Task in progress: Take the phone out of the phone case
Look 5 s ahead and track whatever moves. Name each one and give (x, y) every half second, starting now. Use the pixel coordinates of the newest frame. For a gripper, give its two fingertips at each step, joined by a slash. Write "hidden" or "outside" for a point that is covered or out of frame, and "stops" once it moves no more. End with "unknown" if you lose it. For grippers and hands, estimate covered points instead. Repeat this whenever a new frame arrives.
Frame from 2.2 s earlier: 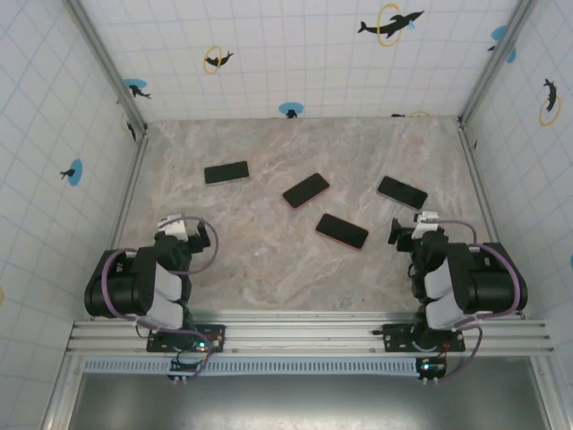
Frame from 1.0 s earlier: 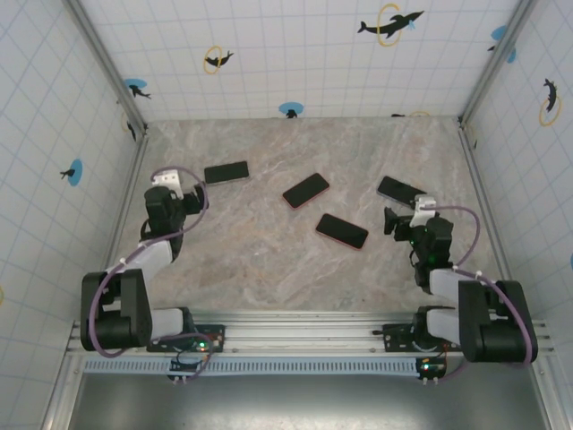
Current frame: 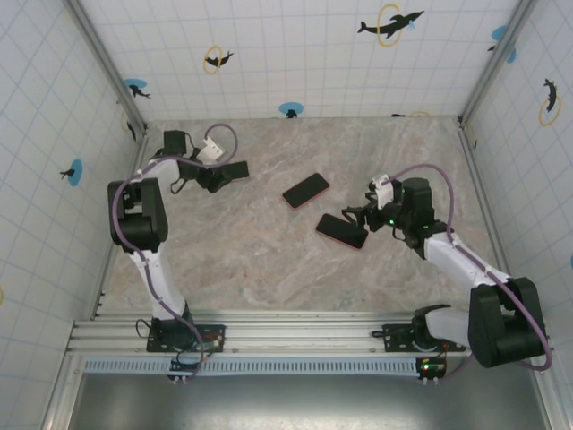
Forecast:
black smartphone: (227, 172) (227, 172) (227, 173) (227, 174) (227, 174) (228, 174) (234, 173) (253, 178) (275, 188) (294, 196) (299, 185)
clear phone case with white ring: (227, 173) (227, 173) (227, 174) (227, 175) (227, 175) (228, 175) (234, 174) (253, 179) (275, 189) (294, 197) (299, 186)
robot's left gripper: (214, 163)/(230, 181) (218, 161)/(229, 179) (222, 163)/(231, 180) (224, 167)/(233, 184) (226, 168)/(234, 184) (226, 168)/(234, 184) (232, 167)/(240, 184) (246, 171)/(253, 189) (281, 183)/(285, 204) (294, 188)/(296, 211) (290, 179)/(295, 209)
robot's right gripper: (342, 211)/(364, 196) (339, 217)/(359, 203) (338, 218)/(358, 204) (338, 218)/(357, 204) (338, 218)/(357, 204) (337, 218)/(356, 204) (335, 208)/(351, 198) (328, 197)/(342, 195) (313, 192)/(320, 197) (307, 194)/(308, 196) (307, 189)/(307, 191)

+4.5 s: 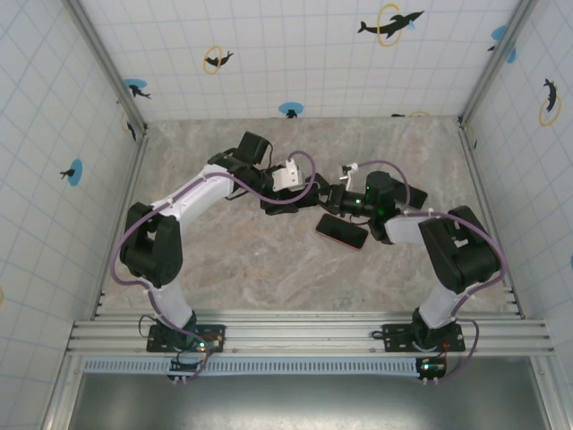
black smartphone: (294, 196) (299, 185) (308, 171) (314, 159) (311, 158) (313, 158) (314, 158) (312, 158) (311, 158) (308, 153) (308, 150)
clear phone case with white ring: (294, 197) (299, 186) (308, 172) (314, 160) (311, 159) (313, 159) (314, 159) (312, 159) (311, 159) (308, 154) (308, 151)
robot's left gripper: (294, 188)/(296, 211) (290, 179)/(295, 209) (272, 154)/(297, 166) (287, 166)/(298, 155) (304, 162)/(308, 151) (301, 172)/(306, 161) (308, 167)/(311, 160) (315, 156)/(315, 154) (311, 157)/(311, 155) (308, 154)/(308, 152) (308, 151)/(309, 149)
robot's right gripper: (307, 194)/(308, 196) (307, 189)/(307, 190) (326, 172)/(326, 174) (329, 166)/(329, 167) (327, 166)/(327, 167) (332, 167)/(332, 168) (328, 168)/(328, 169) (328, 168)/(328, 169) (331, 175)/(331, 179) (324, 179)/(324, 182) (318, 176)/(318, 176)

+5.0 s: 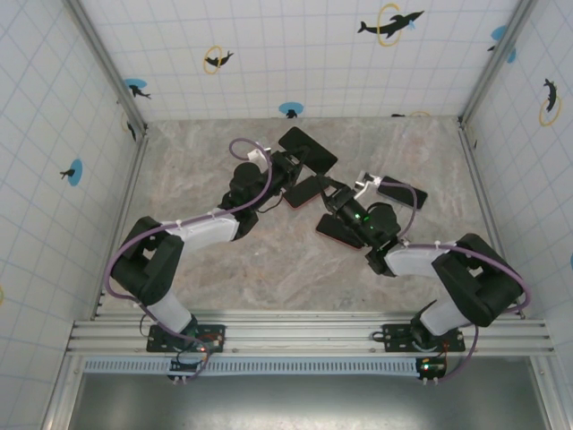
black smartphone: (308, 150) (308, 150) (309, 149) (311, 145) (315, 141) (319, 142) (323, 143) (319, 156) (314, 170) (310, 180) (310, 180)
clear phone case with white ring: (308, 151) (308, 151) (309, 150) (311, 146) (315, 142) (319, 142) (323, 143) (319, 156) (314, 169) (310, 179) (310, 180)
robot's left gripper: (308, 151)/(309, 149) (309, 150)/(309, 148) (311, 150)/(310, 148) (313, 146)/(313, 144) (316, 142)/(316, 140) (319, 140)/(319, 139) (325, 144)/(325, 143) (322, 164)/(323, 166) (313, 179)/(313, 181) stops
robot's right gripper: (318, 176)/(318, 177) (319, 175)/(319, 175) (320, 176)/(321, 176) (323, 173)/(323, 173) (326, 170)/(327, 170) (327, 170)/(327, 170) (329, 178)/(334, 175) (340, 186)/(345, 176) (332, 210)/(331, 198) (328, 212)/(327, 202) (325, 207)/(324, 204)

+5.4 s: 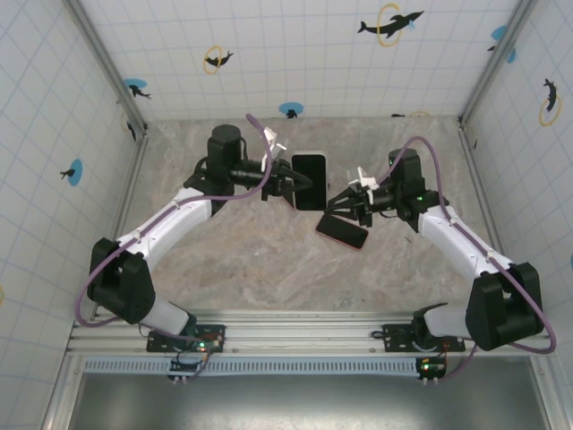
black smartphone: (310, 182) (308, 185) (308, 181) (309, 180) (313, 187) (313, 182) (313, 172) (314, 166) (316, 167) stops
clear phone case with white ring: (310, 181) (308, 184) (308, 180) (309, 179) (313, 186) (313, 181) (313, 171) (314, 166) (316, 167) stops
robot's left gripper: (312, 183)/(312, 185) (311, 185)/(311, 187) (311, 182)/(311, 184) (312, 177)/(311, 180) (318, 193)/(317, 195) (314, 177)/(314, 178) (315, 166)/(315, 167) (316, 165)/(316, 166) (316, 162)/(316, 163) (324, 172)/(323, 173) (320, 158)/(321, 159)
robot's right gripper: (324, 210)/(324, 207) (322, 214)/(322, 210) (319, 209)/(319, 206) (319, 204)/(319, 200) (325, 185)/(325, 183) (332, 194)/(337, 181) (328, 203)/(331, 190) (326, 200)/(328, 188) (324, 197)/(326, 189) (327, 188)/(330, 180) (337, 197)/(339, 186)

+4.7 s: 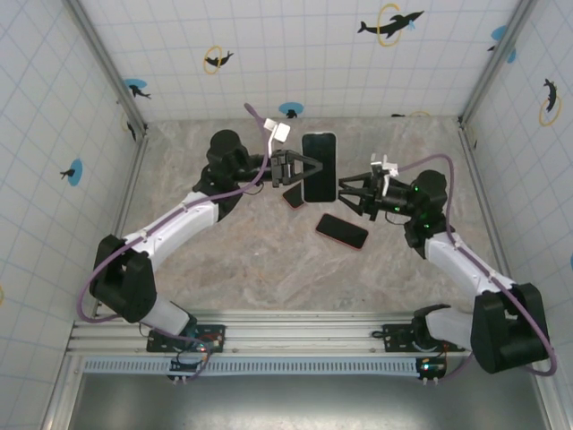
black smartphone: (319, 168) (318, 159) (320, 159) (320, 151) (320, 145) (323, 142) (327, 147) (330, 154) (338, 154) stops
clear phone case with white ring: (319, 168) (318, 159) (320, 159) (320, 151) (320, 145) (323, 142) (327, 148) (330, 156) (338, 156) stops
robot's left gripper: (322, 166)/(322, 167) (321, 158)/(321, 158) (322, 158)/(323, 158) (323, 151)/(323, 151) (323, 148)/(323, 147) (329, 144)/(330, 144) (331, 144)/(331, 142) (331, 159)/(334, 151) (318, 177)/(322, 166) (330, 189)/(332, 180) (336, 187)/(338, 179)
robot's right gripper: (334, 192)/(337, 182) (337, 196)/(338, 185) (334, 193)/(335, 184) (334, 185)/(334, 179) (335, 177)/(335, 173) (337, 165)/(338, 165) (340, 159)/(339, 159) (340, 170)/(339, 171) (348, 167)/(347, 168) stops

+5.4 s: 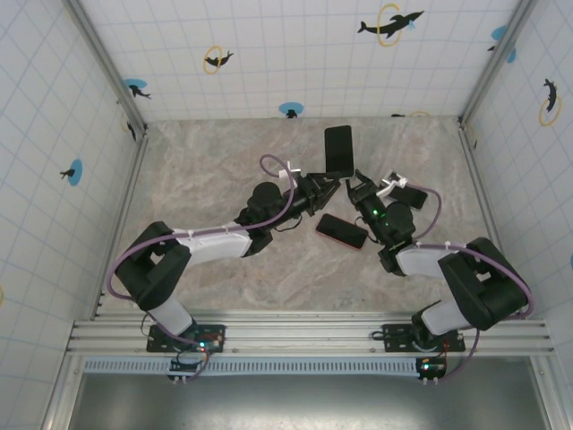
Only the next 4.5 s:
black smartphone: (339, 151) (342, 152) (345, 152) (346, 152) (332, 153) (281, 168) (243, 185) (230, 196) (225, 198) (222, 200)
clear phone case with white ring: (339, 153) (342, 154) (345, 155) (349, 157) (350, 161) (328, 168) (307, 174) (292, 176) (286, 178) (284, 180)
robot's left gripper: (339, 182)/(340, 175) (341, 182)/(342, 174) (340, 168)/(340, 167) (343, 168)/(343, 167) (327, 170)/(327, 168) (268, 183)/(268, 181) (234, 198)/(235, 196) (223, 206)/(224, 205) (219, 208)/(219, 207) (216, 214)/(218, 208)
robot's right gripper: (346, 167)/(346, 168) (350, 168)/(350, 169) (350, 169)/(350, 170) (354, 171)/(354, 172) (358, 173)/(358, 174) (339, 183)/(340, 184) (314, 185)/(315, 185) (300, 186)/(301, 187) (294, 187)/(295, 188) (293, 189)/(294, 190)

